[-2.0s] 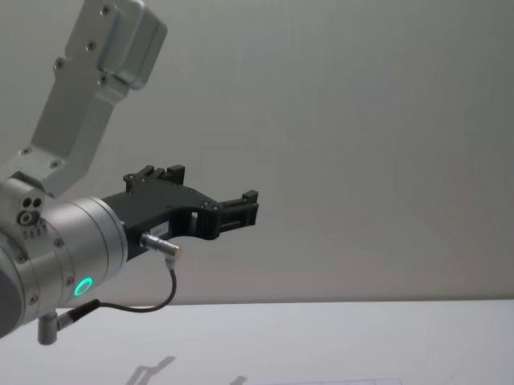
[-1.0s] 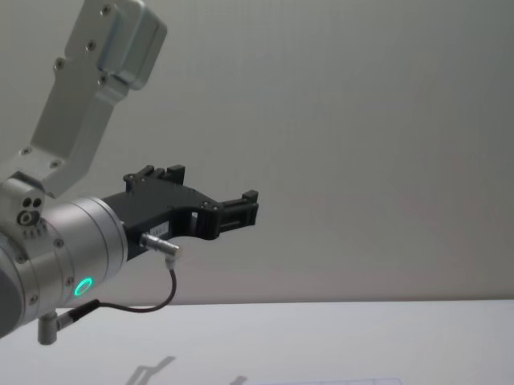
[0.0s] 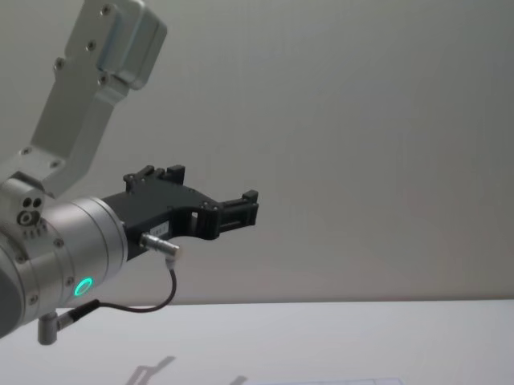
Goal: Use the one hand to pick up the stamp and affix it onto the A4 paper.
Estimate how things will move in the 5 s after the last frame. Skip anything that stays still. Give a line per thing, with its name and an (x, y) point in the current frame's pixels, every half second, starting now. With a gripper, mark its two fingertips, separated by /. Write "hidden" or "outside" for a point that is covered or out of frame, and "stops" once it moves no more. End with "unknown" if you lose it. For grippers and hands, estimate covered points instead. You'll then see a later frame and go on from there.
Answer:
wooden stamp: hidden hidden (494, 332) (465, 360) hidden hidden hidden (462, 277) (502, 257) hidden hidden
white gridded A4 paper: (337, 382) (337, 382) (337, 382) (337, 382) (336, 383) (323, 381) (312, 380) (316, 381) stops
right gripper: outside outside (499, 344)/(512, 331) outside outside outside outside (448, 292)/(471, 282) outside outside outside

